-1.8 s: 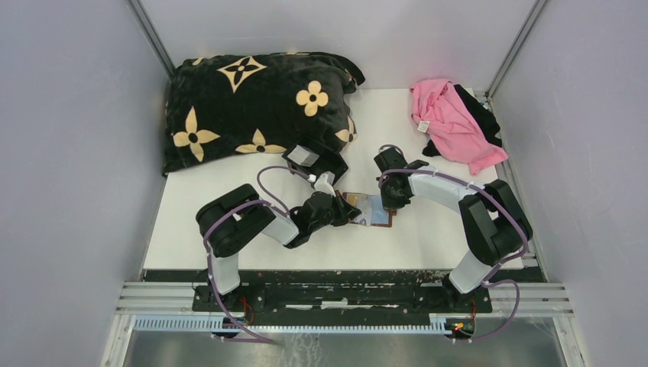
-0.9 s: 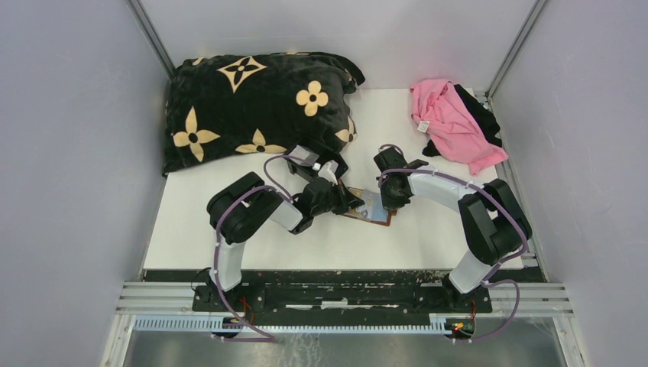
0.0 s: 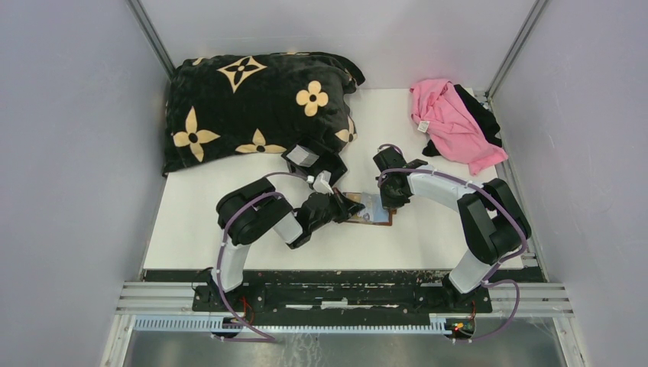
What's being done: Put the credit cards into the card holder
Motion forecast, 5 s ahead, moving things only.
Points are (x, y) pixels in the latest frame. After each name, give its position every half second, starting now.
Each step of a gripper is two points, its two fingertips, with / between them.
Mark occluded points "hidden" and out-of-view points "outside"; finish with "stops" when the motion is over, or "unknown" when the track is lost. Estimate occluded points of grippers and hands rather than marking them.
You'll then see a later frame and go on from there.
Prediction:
robot's left gripper: (364, 205)/(364, 205) (365, 202)/(365, 202) (366, 198)/(366, 198) (363, 195)/(363, 195) (363, 194)/(363, 194) (364, 194)/(364, 194) (365, 196)/(365, 196) (367, 198)/(367, 198) (370, 201)/(370, 201) (370, 204)/(377, 203) (358, 209)/(368, 208)

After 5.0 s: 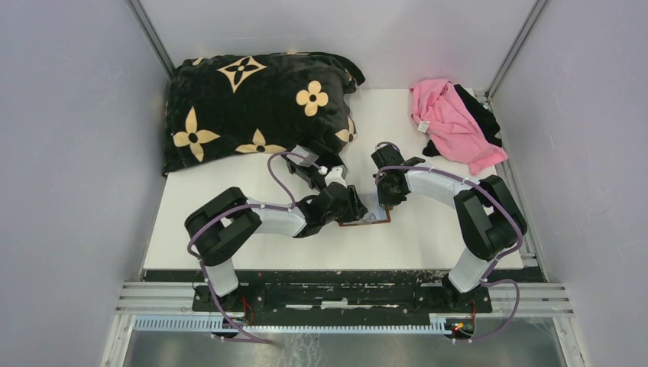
robot's left gripper: (356, 209)/(366, 208) (350, 207)/(351, 207) (362, 206)/(362, 206) (363, 206)/(363, 206) (365, 206)/(365, 206) (363, 200)/(363, 200) (359, 204)/(359, 204) (362, 205)/(362, 205) (364, 204)/(364, 204) (362, 205)/(362, 205) (358, 206)/(358, 206)

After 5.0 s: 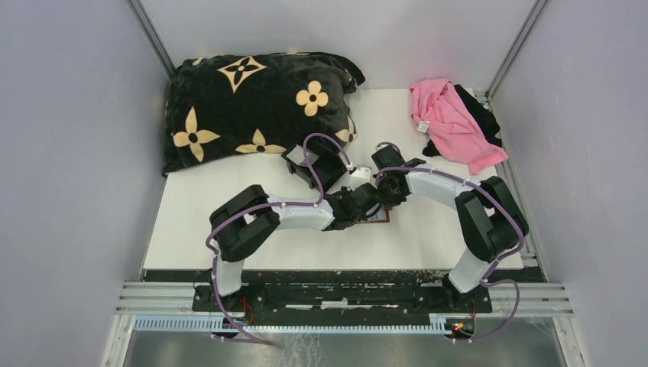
grey credit card with black stripe: (303, 156) (303, 156) (303, 156) (304, 157) (305, 157) (305, 157) (305, 157) (304, 156) (304, 156) (307, 151) (319, 142)
robot's left gripper: (358, 206)/(358, 206) (345, 198)/(348, 199) (317, 171)/(333, 168) (268, 174)/(283, 164) (271, 172)/(282, 162) (277, 177)/(287, 168) (282, 181)/(292, 172) (282, 178)/(292, 169) (283, 179)/(293, 170) (283, 179)/(292, 170) (277, 171)/(288, 161)
robot's right gripper: (383, 207)/(384, 207) (381, 207)/(386, 206) (367, 183)/(380, 181) (320, 148)/(333, 144) (302, 145)/(314, 140) (299, 152)/(310, 148) (299, 153)/(308, 150) (300, 152)/(306, 150) (297, 150)/(302, 148) (305, 145)/(306, 145) (323, 137)/(323, 137)

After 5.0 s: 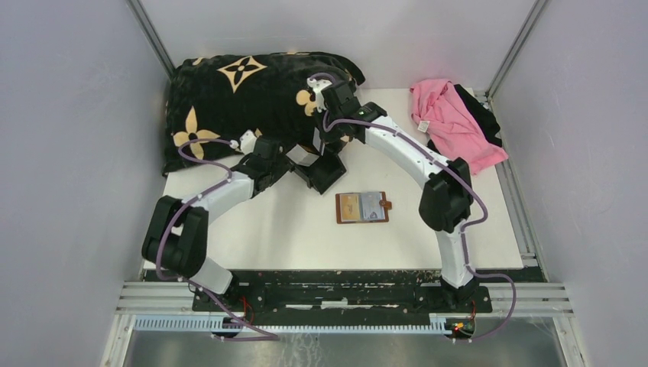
grey credit card with black stripe: (318, 140) (342, 173) (352, 211) (348, 218) (345, 217) (345, 219) (347, 207) (348, 194) (350, 182) (358, 176) (361, 173)
robot's left gripper: (277, 172)/(288, 162) (292, 173)/(305, 167) (326, 185)/(336, 185) (337, 201)/(343, 202) (341, 208)/(345, 209) (345, 211)/(345, 211) (346, 201)/(346, 201) (344, 179)/(344, 179) (347, 176)/(347, 176) (356, 170)/(356, 170) (359, 168)/(359, 168)
robot's right gripper: (321, 136)/(321, 136) (347, 168)/(347, 168) (359, 205)/(359, 205) (357, 208)/(357, 208) (353, 206)/(353, 206) (354, 204)/(354, 204) (361, 191)/(368, 192) (402, 132)/(432, 137) (382, 152)/(400, 153) (365, 173)/(378, 176) (360, 172)/(369, 175)

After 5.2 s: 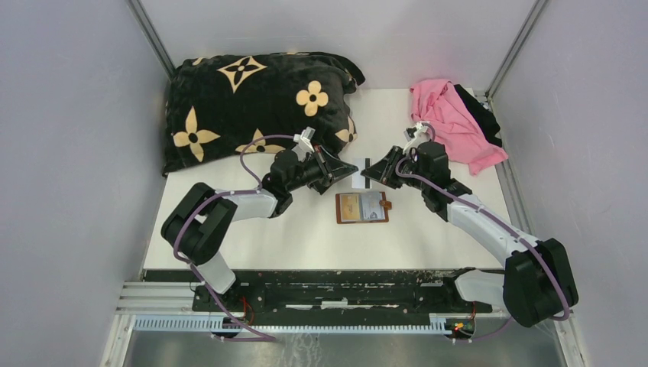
grey credit card with black stripe: (361, 173) (365, 179) (372, 183) (373, 188) (373, 192) (375, 195) (377, 197) (378, 199) stops
robot's left gripper: (358, 167)/(358, 167) (353, 176)/(357, 171) (334, 198)/(341, 195) (330, 213)/(337, 212) (334, 211)/(341, 211) (335, 210)/(343, 210) stops
robot's right gripper: (363, 172)/(364, 173) (367, 178)/(367, 178) (373, 181)/(373, 181) (373, 192)/(373, 192) (374, 196)/(374, 196) (378, 199)/(378, 199) (385, 202)/(385, 202) stops

